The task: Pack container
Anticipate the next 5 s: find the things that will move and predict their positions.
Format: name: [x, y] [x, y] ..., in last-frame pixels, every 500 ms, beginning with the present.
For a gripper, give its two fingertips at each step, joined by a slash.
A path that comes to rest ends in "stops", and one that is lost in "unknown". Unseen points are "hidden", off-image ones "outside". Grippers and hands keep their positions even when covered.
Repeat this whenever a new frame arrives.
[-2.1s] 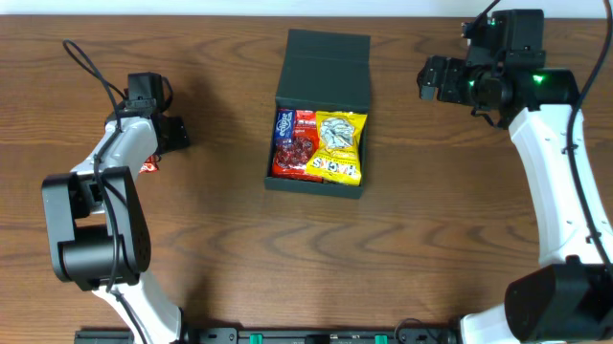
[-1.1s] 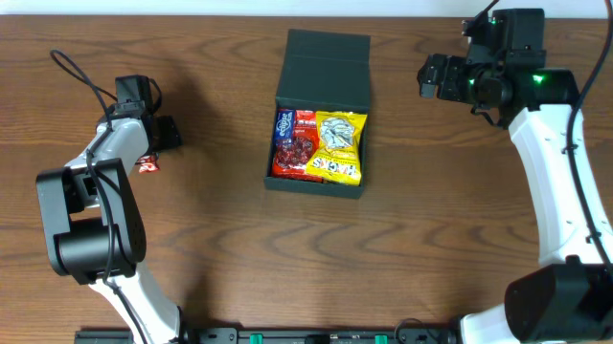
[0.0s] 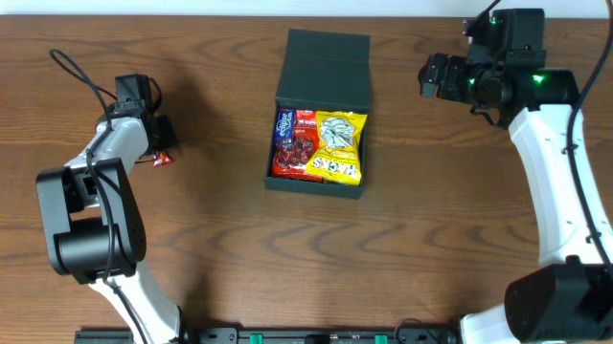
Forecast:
red KitKat bar: [153, 137] [195, 106] [285, 136] [303, 142] [303, 142] [303, 142] [300, 143] stops
robot's left gripper: [151, 138]/[158, 136] [199, 105]/[207, 104] [309, 139]/[317, 142] [301, 138]/[328, 142] [290, 87]/[291, 87] [237, 73]/[238, 73] [234, 80]/[235, 80] [233, 80]/[234, 80] [237, 87]/[238, 87] [256, 77]/[256, 76] [268, 86]/[268, 86]
robot's right gripper: [421, 74]/[465, 83] [428, 70]/[473, 80] [455, 71]/[501, 86] [454, 76]/[501, 89] [472, 80]/[474, 80] [437, 96]/[437, 96] [379, 127]/[379, 127] [359, 115]/[359, 115] [367, 97]/[367, 97] [362, 88]/[362, 88] [347, 88]/[347, 88]

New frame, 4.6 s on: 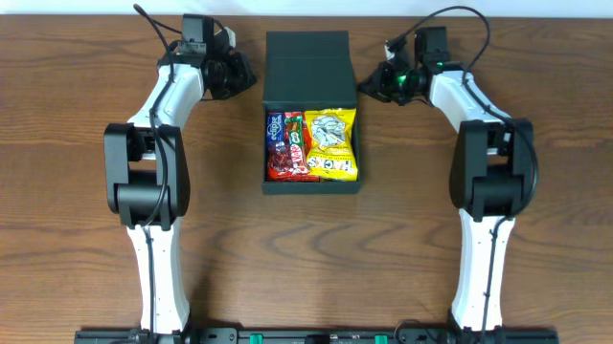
dark green box with hinged lid: [310, 113] [310, 113] [311, 109] [313, 96] [314, 107] [312, 128] [311, 145] stops
robot's left gripper: [257, 75]/[258, 75] [270, 83]/[270, 83] [277, 68]/[277, 68] [278, 52]/[279, 52] [267, 52]/[268, 53] [252, 62]/[253, 63] [277, 27]/[278, 28] [175, 164]/[176, 165] [182, 205]/[212, 222] [173, 225]/[228, 256] [156, 242]/[213, 268]
robot's right gripper: [358, 87]/[358, 87] [346, 87]/[346, 87] [342, 81]/[342, 81] [352, 66]/[352, 66] [375, 75]/[375, 75] [391, 74]/[391, 74] [400, 23]/[400, 23] [450, 141]/[450, 141] [446, 288]/[449, 286] [425, 323]/[476, 279] [425, 322]/[477, 279]

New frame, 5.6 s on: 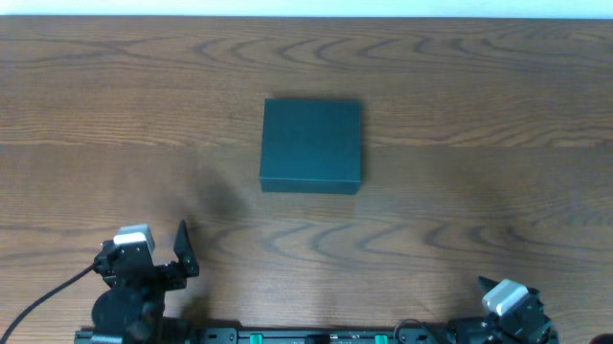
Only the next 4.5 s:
robot's left gripper: [130, 229]/[186, 226] [128, 233]/[177, 219] [139, 234]/[186, 222] stops
robot's right gripper: [425, 322]/[476, 279] [425, 322]/[476, 279] [425, 322]/[476, 279] [425, 322]/[476, 279] [426, 321]/[477, 279] [417, 257]/[469, 218] [393, 256]/[433, 223] stops

